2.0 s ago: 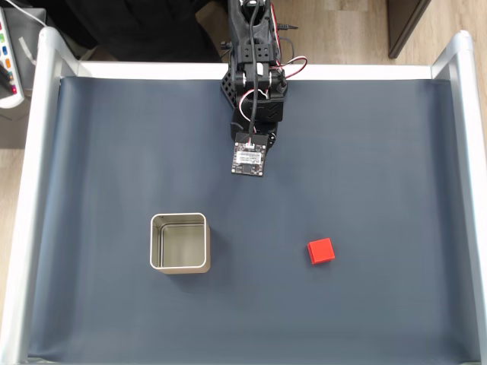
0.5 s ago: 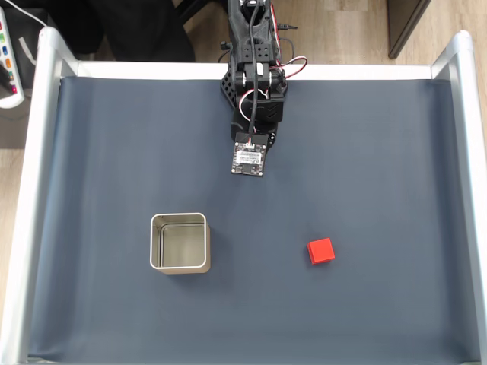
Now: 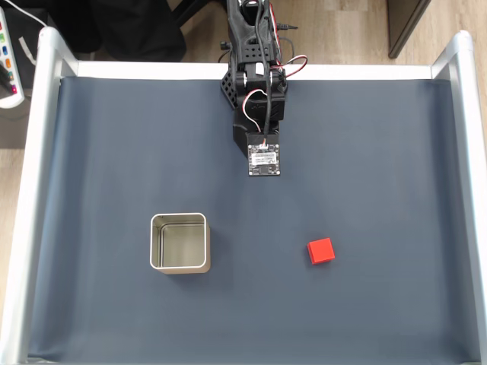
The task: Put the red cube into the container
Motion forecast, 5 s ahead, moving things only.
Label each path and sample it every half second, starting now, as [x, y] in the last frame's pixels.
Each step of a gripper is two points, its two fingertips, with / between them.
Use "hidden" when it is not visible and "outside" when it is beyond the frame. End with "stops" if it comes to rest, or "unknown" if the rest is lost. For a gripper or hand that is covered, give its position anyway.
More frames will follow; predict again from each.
gripper: [252, 157]/[252, 157] [254, 189]/[255, 189] [272, 204]/[272, 204] [301, 208]/[306, 207] [309, 224]/[331, 220] [312, 241]/[348, 232] [307, 251]/[344, 244] [308, 253]/[345, 245] [308, 254]/[342, 246] [307, 253]/[322, 250] [306, 251]/[320, 248]

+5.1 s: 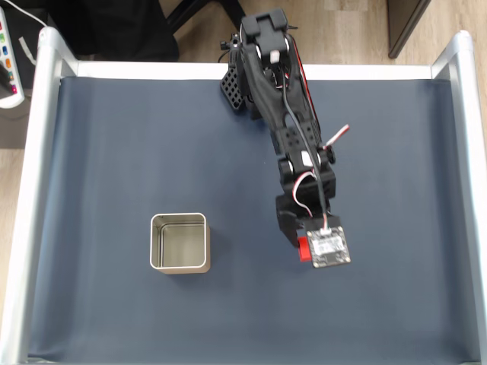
red cube: [310, 248] [285, 227] [169, 188] [160, 211] [178, 230] [182, 234] [186, 238] [187, 239] stops
gripper: [303, 248]/[318, 246] [249, 211]/[266, 213] [156, 180]/[170, 189] [155, 209]/[168, 217] [171, 227]/[185, 234] [160, 230]/[174, 238] [162, 227]/[187, 241] [163, 226]/[188, 240] [207, 216]/[207, 216] [233, 195]/[233, 195] [243, 182]/[243, 182]

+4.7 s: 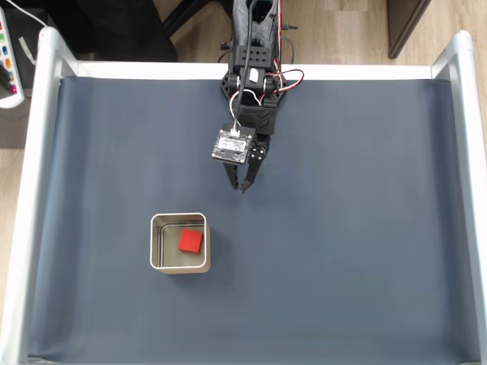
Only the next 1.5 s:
gripper: [240, 192]/[240, 192] [245, 170]/[245, 170] [246, 159]/[246, 159] [246, 159]/[247, 159]

